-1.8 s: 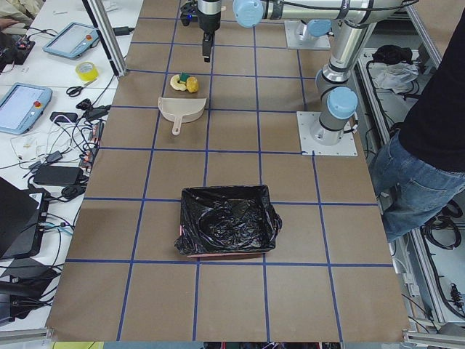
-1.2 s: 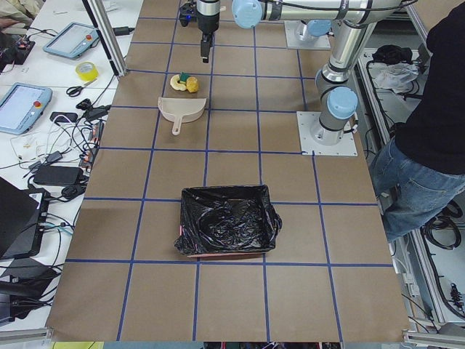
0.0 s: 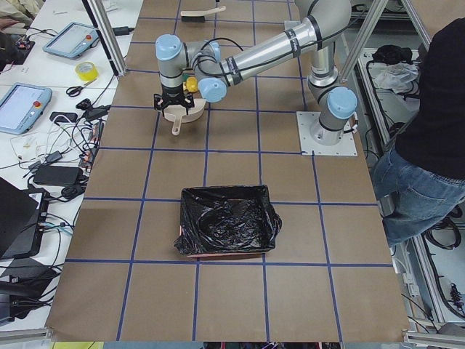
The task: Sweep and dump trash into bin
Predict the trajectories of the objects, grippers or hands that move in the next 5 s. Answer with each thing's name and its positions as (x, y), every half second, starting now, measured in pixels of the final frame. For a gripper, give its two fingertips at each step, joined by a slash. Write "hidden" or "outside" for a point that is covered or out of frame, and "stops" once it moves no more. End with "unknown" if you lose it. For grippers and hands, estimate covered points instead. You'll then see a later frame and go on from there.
beige hand brush with black bristles: (199, 15) (199, 15) (199, 15) (199, 15) (199, 15) (199, 15) (199, 15) (197, 16) (197, 22) (198, 40) (196, 61)
robot's left gripper: (165, 115)/(187, 113) (164, 125)/(184, 126) (167, 130)/(187, 128) (168, 131)/(187, 129) (168, 129)/(187, 128) (171, 130)/(185, 129) (175, 130)/(182, 130) stops
robot's right gripper: (217, 4)/outside (211, 9)/(209, 1) (213, 13)/(212, 5) (218, 15)/(217, 7) (220, 16)/(219, 9) (220, 15)/(220, 10) (220, 14)/(220, 12) (220, 12)/(219, 9) (220, 22)/(220, 18) (222, 44)/(223, 40) (220, 64)/(220, 60)

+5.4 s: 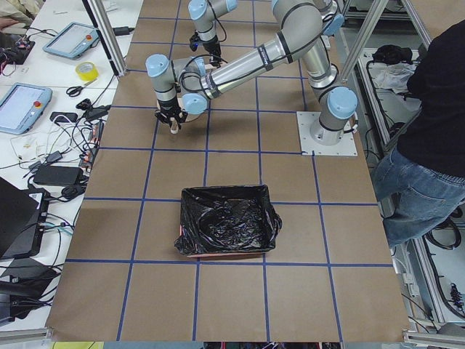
beige dustpan: (179, 108) (179, 108) (179, 108) (179, 108) (179, 108) (179, 108) (179, 108) (179, 107) (179, 113) (181, 123) (191, 148)
beige hand brush with black bristles: (193, 71) (194, 77) (196, 84) (200, 95) (202, 98) (204, 101) (209, 89) (202, 66) (197, 38) (192, 14) (192, 11)
yellow potato-shaped toy: hidden hidden hidden hidden hidden hidden hidden (185, 105) (186, 111) (188, 121) (201, 144)
robot's left gripper: (173, 129)/(180, 128) (173, 129)/(180, 129) (173, 129)/(180, 129) (173, 129)/(180, 129) (173, 129)/(180, 128) (173, 129)/(180, 128) (173, 129)/(180, 128) (173, 128)/(180, 128) (171, 128)/(178, 128) (174, 147)/(181, 147) (177, 166)/(186, 167)
robot's right gripper: (219, 71)/(220, 67) (219, 80)/(220, 77) (224, 90)/(225, 86) (224, 97)/(226, 94) (223, 101)/(225, 98) (226, 104)/(228, 101) (231, 98)/(233, 95) (231, 74)/(233, 71) (221, 36)/(222, 33) (216, 14)/(216, 11) (213, 11)/(213, 8)

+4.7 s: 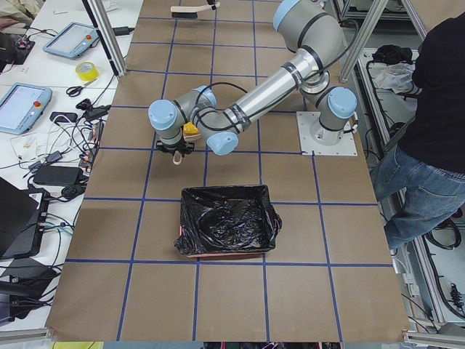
beige dustpan: (184, 132) (195, 156) (207, 181) (219, 213) (229, 232) (233, 234) (238, 234) (243, 233) (241, 235) (240, 230) (239, 221)
beige hand brush with black bristles: (190, 11) (193, 12) (197, 12) (201, 13) stops
yellow potato-shaped toy: (191, 129) (206, 152) (221, 176) (231, 212) (238, 233) (239, 235) (242, 224) (244, 209) (246, 205) stops
pale toy croissant: hidden hidden hidden hidden hidden (226, 220) (230, 217) (235, 214) (236, 218) hidden hidden
robot's left gripper: (175, 155)/(183, 155) (180, 174)/(188, 175) (191, 209)/(201, 212) (194, 247)/(204, 252) (199, 256)/(208, 261) (196, 255)/(204, 261) (197, 249)/(205, 255) (205, 239)/(214, 244) (202, 238)/(210, 244) (207, 229)/(215, 234) (212, 217)/(221, 223)
robot's right gripper: (214, 11)/(214, 9) (212, 10)/(212, 8) (218, 12)/(218, 10) (224, 13)/(224, 11) (225, 14)/(225, 12) (225, 16)/(225, 13) (225, 16)/(225, 13) (223, 16)/(223, 10) outside outside outside

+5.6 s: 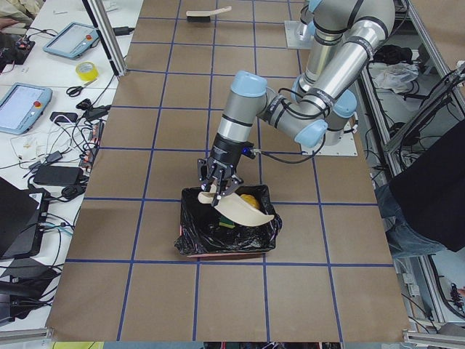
beige dustpan: (239, 210) (224, 156) (209, 105) (185, 99) (181, 103) (177, 108) (178, 108) stops
robot's left gripper: (204, 201)/(213, 207) (191, 152)/(199, 157) (181, 121)/(189, 125) (174, 122)/(181, 123) (168, 128)/(175, 128) (168, 128)/(175, 128) (169, 124)/(176, 124) (170, 125)/(177, 125) (163, 119)/(182, 119) (169, 96)/(189, 93) (184, 69)/(203, 61)

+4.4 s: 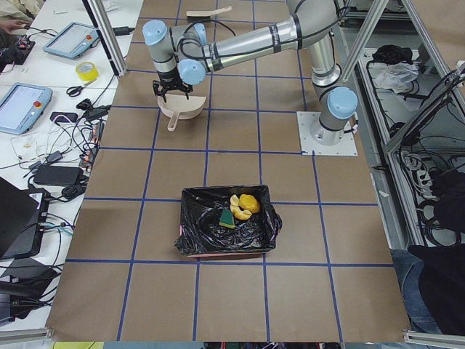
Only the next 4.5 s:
robot's left gripper: (167, 102)/(187, 99) (179, 74)/(199, 67) (199, 59)/(213, 46) (206, 57)/(213, 42) (212, 56)/(216, 40) (216, 56)/(218, 40) stops

